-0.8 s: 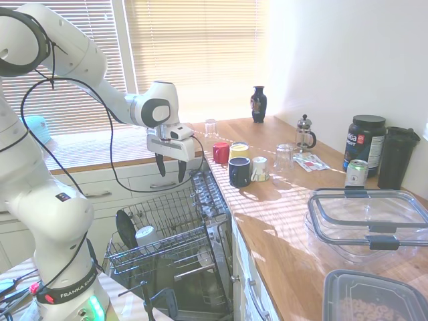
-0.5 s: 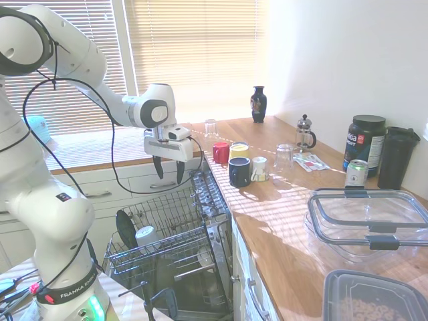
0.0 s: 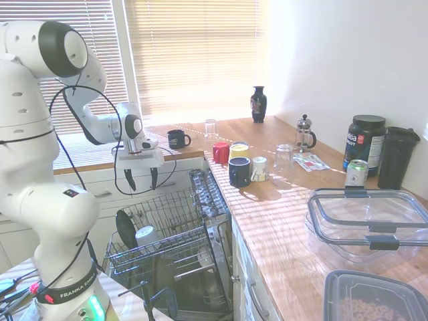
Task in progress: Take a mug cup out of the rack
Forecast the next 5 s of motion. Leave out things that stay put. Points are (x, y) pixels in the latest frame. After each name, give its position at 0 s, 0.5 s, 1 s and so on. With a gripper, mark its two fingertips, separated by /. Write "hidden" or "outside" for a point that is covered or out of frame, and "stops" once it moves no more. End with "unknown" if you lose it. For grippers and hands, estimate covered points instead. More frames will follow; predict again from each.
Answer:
white mug: (148, 239) (148, 239) (148, 239) (148, 239) (148, 239) (148, 240) (148, 240) (148, 239) (147, 234) (152, 223) (160, 199)
gripper: (154, 189)/(136, 190) (143, 208)/(125, 211) (152, 220)/(134, 224) (154, 227)/(137, 232) (158, 232)/(141, 237) (158, 237)/(141, 241) (154, 236)/(146, 239) (152, 237)/(149, 238) (152, 233)/(150, 233) (155, 221)/(153, 221) (163, 201)/(162, 202)

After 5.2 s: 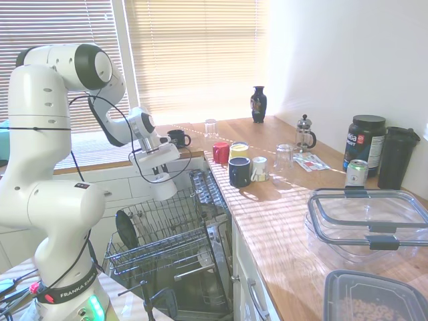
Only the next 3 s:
white mug: (163, 187) (185, 171) (198, 164) (212, 171) (225, 173) (233, 170) (237, 168)
dark blue mug: (239, 172) (239, 172) (239, 172) (239, 172) (249, 173) (255, 174) (257, 174)
yellow mug: (239, 155) (239, 155) (239, 155) (239, 155) (243, 154) (249, 153) (252, 151)
gripper: (168, 185)/(167, 185) (191, 169)/(190, 170) (205, 162)/(204, 163) (220, 169)/(218, 169) (231, 171)/(230, 171) (239, 169)/(237, 169) (242, 167)/(240, 167)

